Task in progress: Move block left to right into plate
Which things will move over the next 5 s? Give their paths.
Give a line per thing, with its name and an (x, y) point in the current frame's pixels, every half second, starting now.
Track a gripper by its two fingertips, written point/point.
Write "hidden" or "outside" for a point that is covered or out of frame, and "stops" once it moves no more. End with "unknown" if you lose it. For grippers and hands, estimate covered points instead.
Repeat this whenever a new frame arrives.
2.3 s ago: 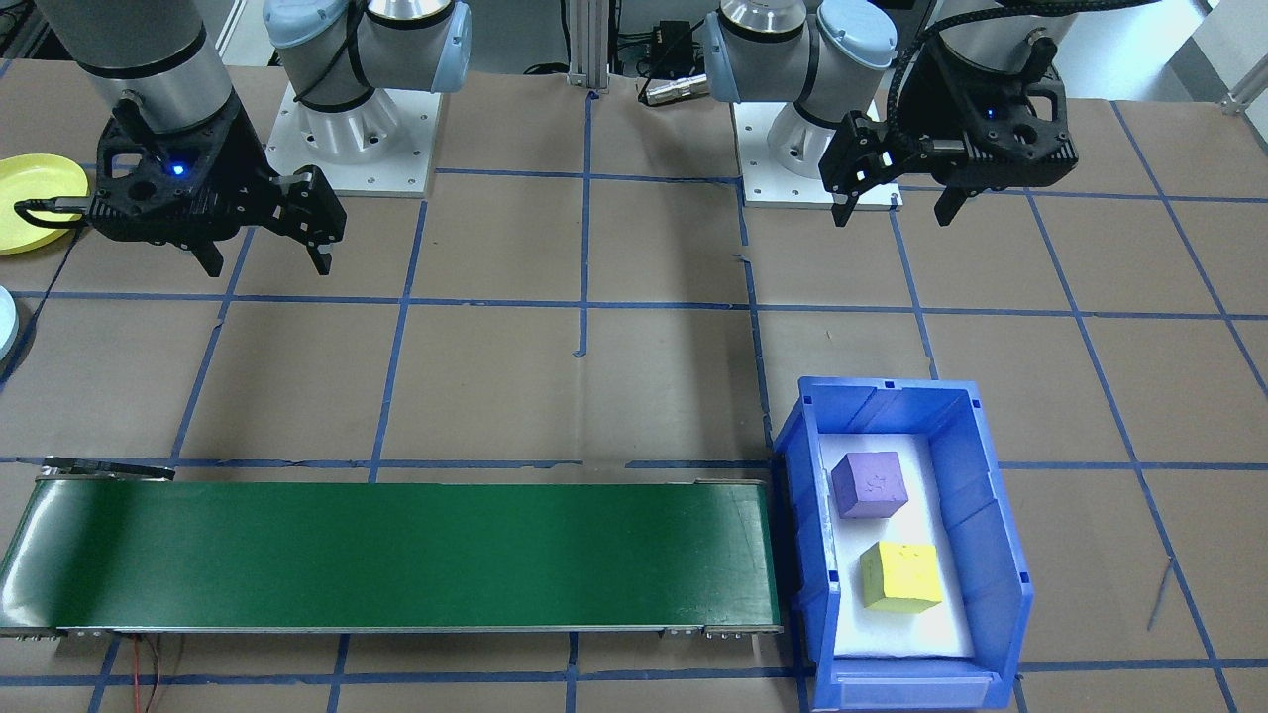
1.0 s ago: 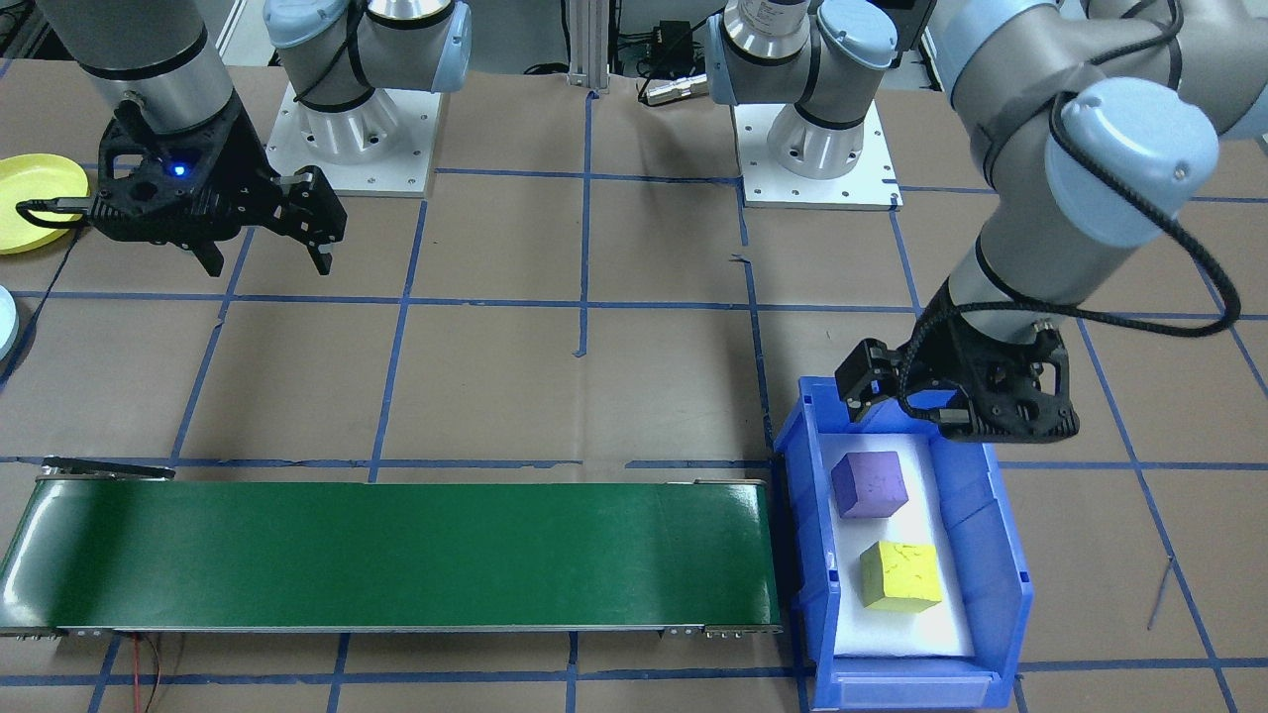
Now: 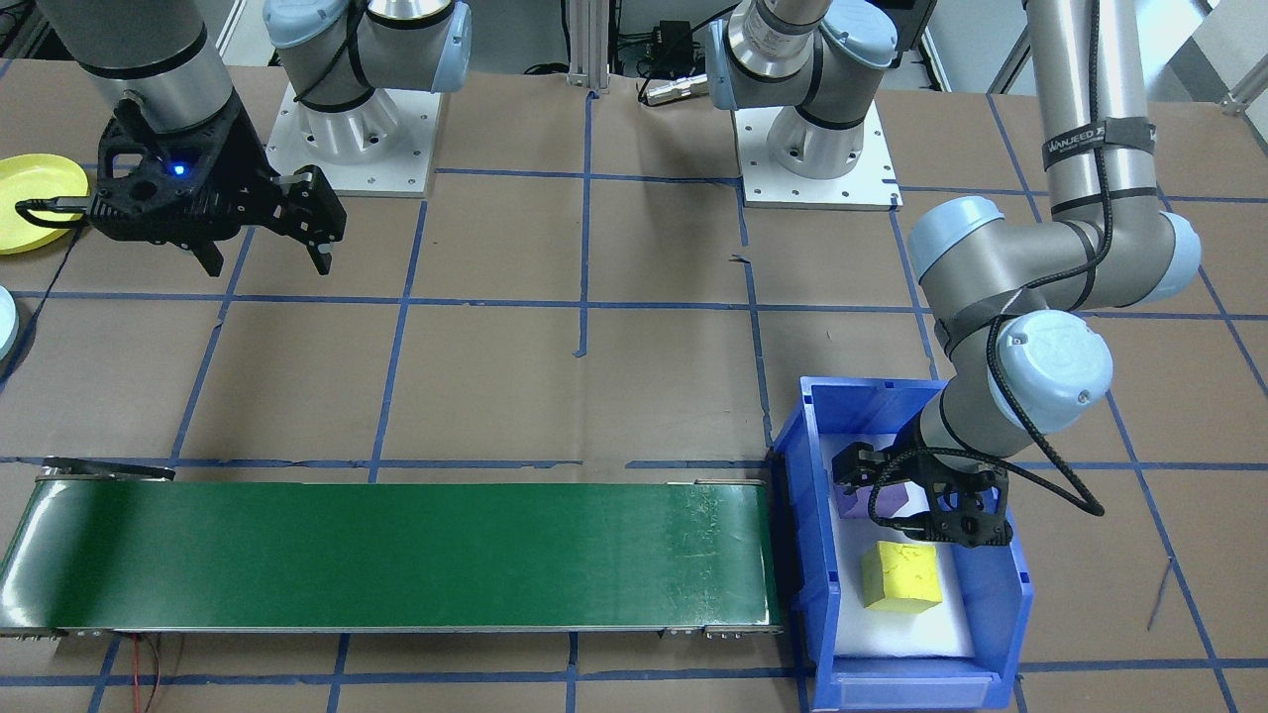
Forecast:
purple block: (868, 483) (879, 488) (900, 490) (923, 490) (849, 510) (775, 530) (702, 548) (674, 545) (644, 545) (613, 545) (581, 545)
left gripper: (325, 273)/(216, 275) (325, 273)/(216, 275) (325, 273)/(216, 275) (326, 283)/(217, 286) (332, 345)/(223, 352) (337, 406)/(228, 418) (345, 468)/(236, 484) (392, 536)/(299, 547) (420, 551)/(335, 556) (446, 559)/(368, 559) (462, 560)/(388, 557)
right gripper: (842, 499)/(923, 505) (854, 500)/(924, 505) (875, 498)/(940, 502) (901, 493)/(968, 497) (823, 515)/(890, 519) (745, 537)/(812, 541) (673, 558)/(742, 562) (759, 553)/(853, 557) (807, 560)/(898, 564) (852, 568)/(935, 573) (867, 575)/(945, 580)

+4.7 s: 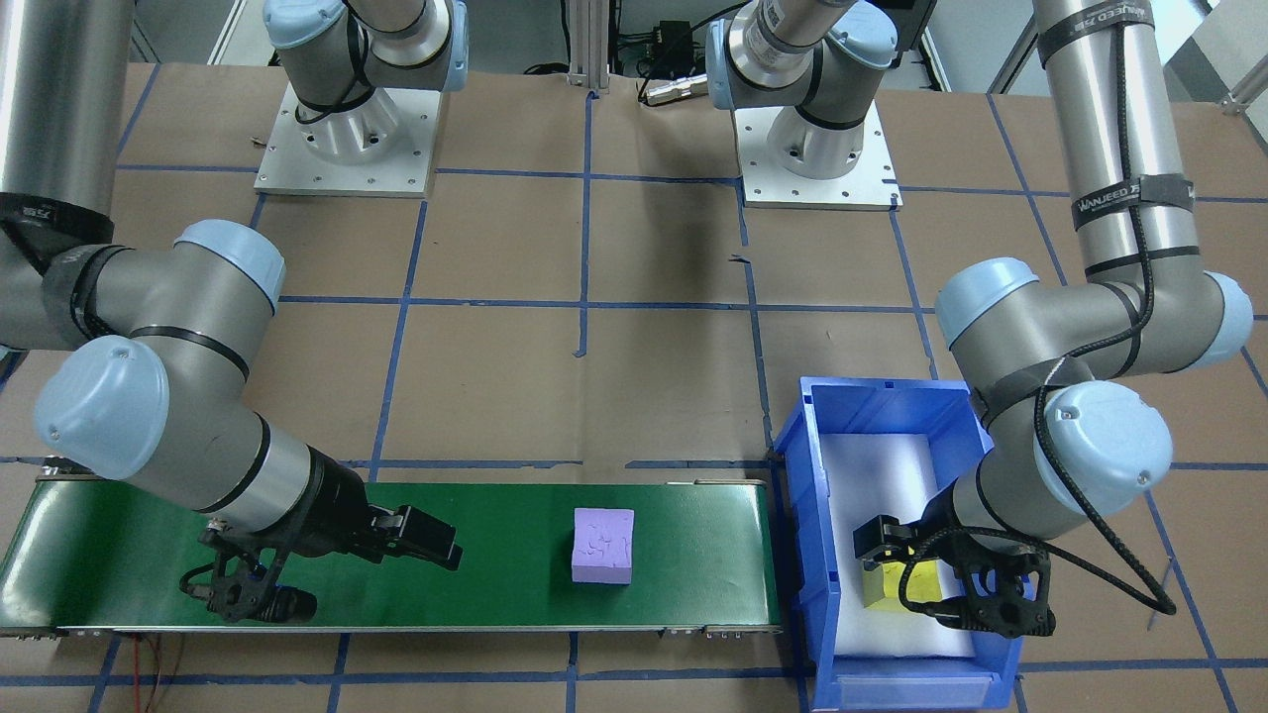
purple block: (602, 545) (569, 545) (535, 545) (504, 545) (473, 545) (441, 547) (388, 554) (209, 508) (2, 448) hidden hidden
yellow block: (900, 574) (900, 578) (905, 573) (925, 547) (910, 517) (870, 485) (780, 498) (737, 525) (712, 552) (684, 551) (653, 551)
left gripper: (456, 562)/(380, 560) (466, 559)/(392, 555) (474, 556)/(401, 550) (477, 554)/(405, 548) (478, 553)/(406, 547) (478, 554)/(406, 547) (428, 573)/(355, 562) (241, 523)/(189, 516) (26, 454)/(0, 454) outside outside
right gripper: (868, 570)/(949, 576) (867, 577)/(942, 582) (871, 574)/(943, 578) (890, 548)/(964, 551) (875, 517)/(949, 521) (838, 485)/(910, 489) (744, 497)/(817, 501) (699, 526)/(772, 530) (675, 552)/(750, 556) (705, 462)/(803, 465) (768, 366)/(879, 366)

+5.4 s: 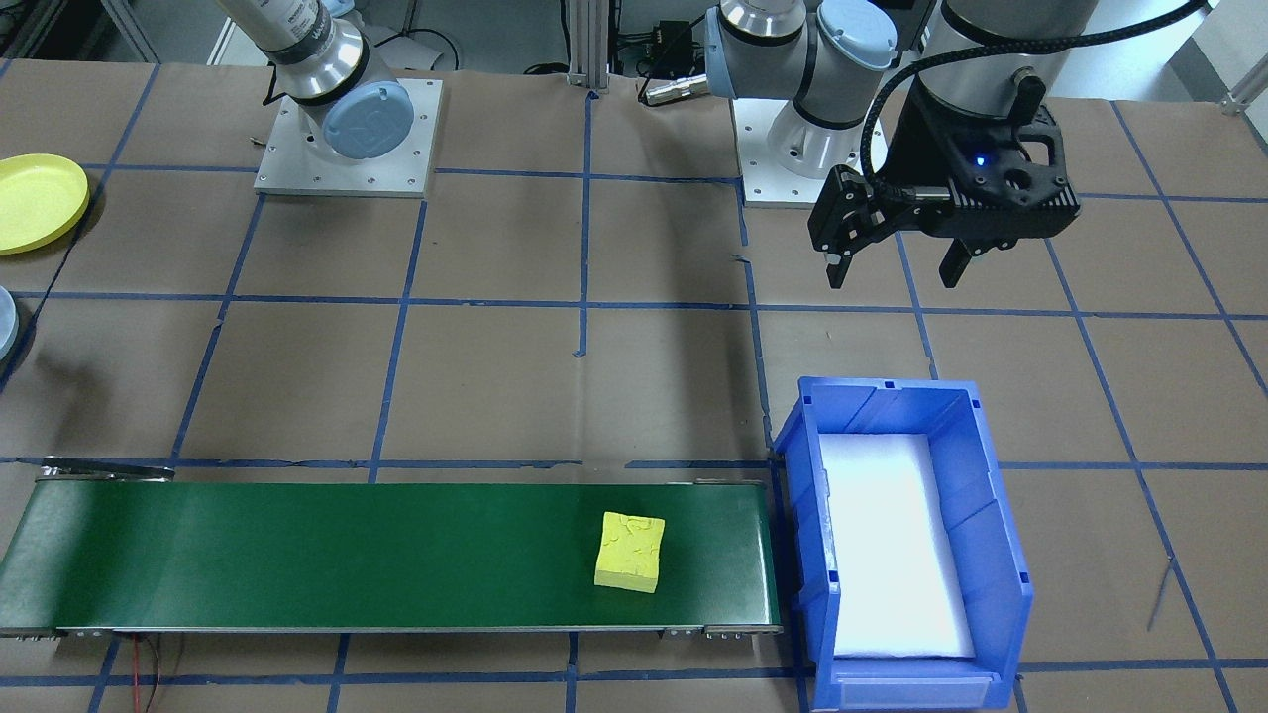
yellow block: (628, 551) (596, 551) (564, 551) (532, 551) (500, 551) (467, 551) (434, 551) (402, 551) (371, 552) (340, 553) (310, 555)
left gripper: outside outside outside (310, 338)/(199, 340) (339, 331)/(230, 335) (338, 340)/(229, 344) (334, 380)/(224, 385) (326, 473)/(218, 480) (321, 523)/(229, 524) (318, 562)/(239, 558) (323, 563)/(246, 554)
right gripper: (834, 287)/(949, 285) (833, 282)/(948, 281) (833, 277)/(946, 277) (832, 273)/(945, 273) (834, 271)/(947, 269) (835, 267)/(948, 266) (835, 264)/(947, 263) (833, 265)/(944, 263) (840, 264)/(950, 262) stops

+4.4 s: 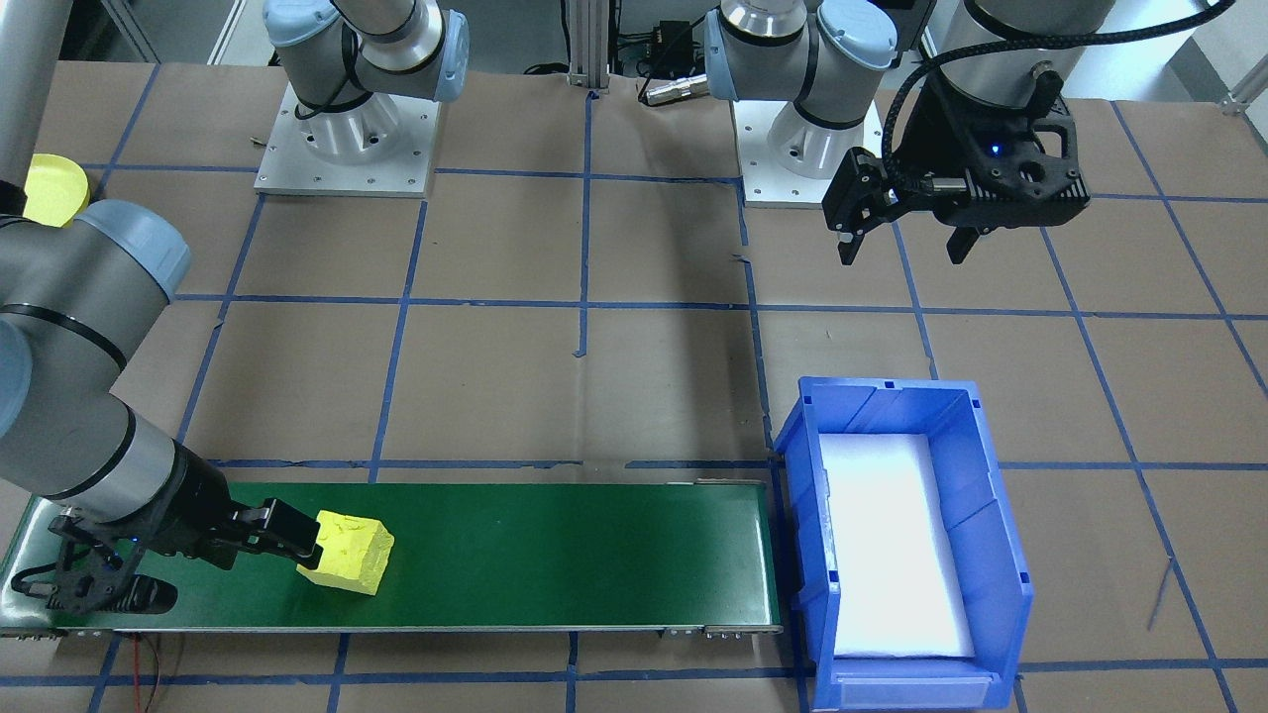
yellow block: (347, 553) (315, 554) (293, 555) (164, 498) (0, 419) (0, 297) (1, 181) (21, 190) (34, 196) stops
left gripper: (317, 562)/(238, 558) (322, 562)/(245, 555) (318, 564)/(250, 550) (183, 502)/(144, 493) (4, 418)/(0, 418) outside outside outside (31, 213)/(0, 222) (76, 288)/(0, 294) (154, 326)/(49, 329)

